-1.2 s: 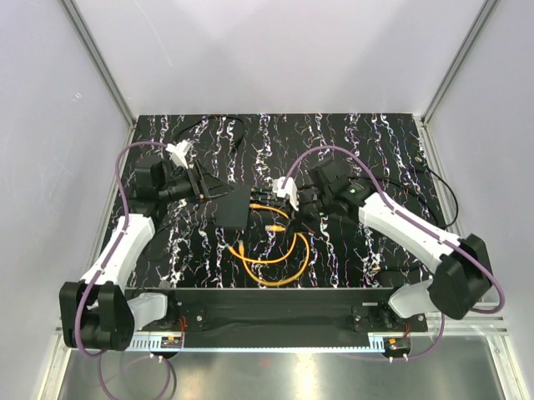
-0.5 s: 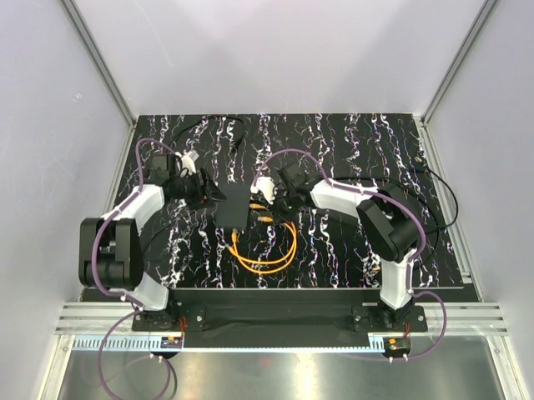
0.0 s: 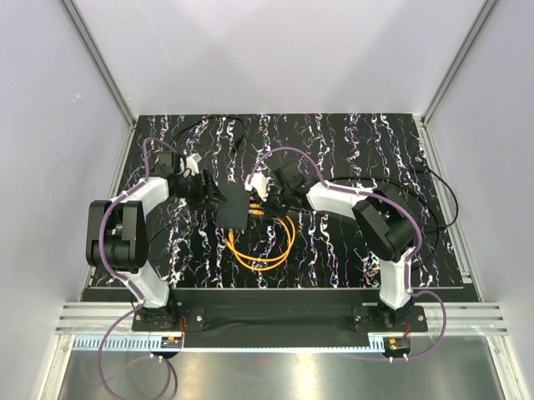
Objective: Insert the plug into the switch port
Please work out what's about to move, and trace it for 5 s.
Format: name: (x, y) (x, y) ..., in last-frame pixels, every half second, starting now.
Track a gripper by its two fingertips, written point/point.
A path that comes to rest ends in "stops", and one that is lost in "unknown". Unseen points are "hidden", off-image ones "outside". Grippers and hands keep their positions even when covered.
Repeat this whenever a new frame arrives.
left gripper: (227, 201)/(212, 208) (227, 202)/(212, 209) (228, 202)/(213, 209) (229, 201)/(214, 209) (229, 201)/(214, 208) (229, 201)/(214, 208) (227, 203)/(215, 208) (224, 204)/(215, 208) (227, 200)/(217, 204) (227, 194)/(216, 198) (224, 183)/(209, 187)
right gripper: (269, 217)/(270, 211) (268, 218)/(270, 213) (268, 219)/(270, 213) (267, 218)/(269, 212) (266, 218)/(268, 212) (265, 218)/(267, 212) (264, 218)/(265, 212) (262, 217)/(264, 211) (262, 215)/(264, 209) (262, 214)/(265, 207) (264, 208)/(267, 198)

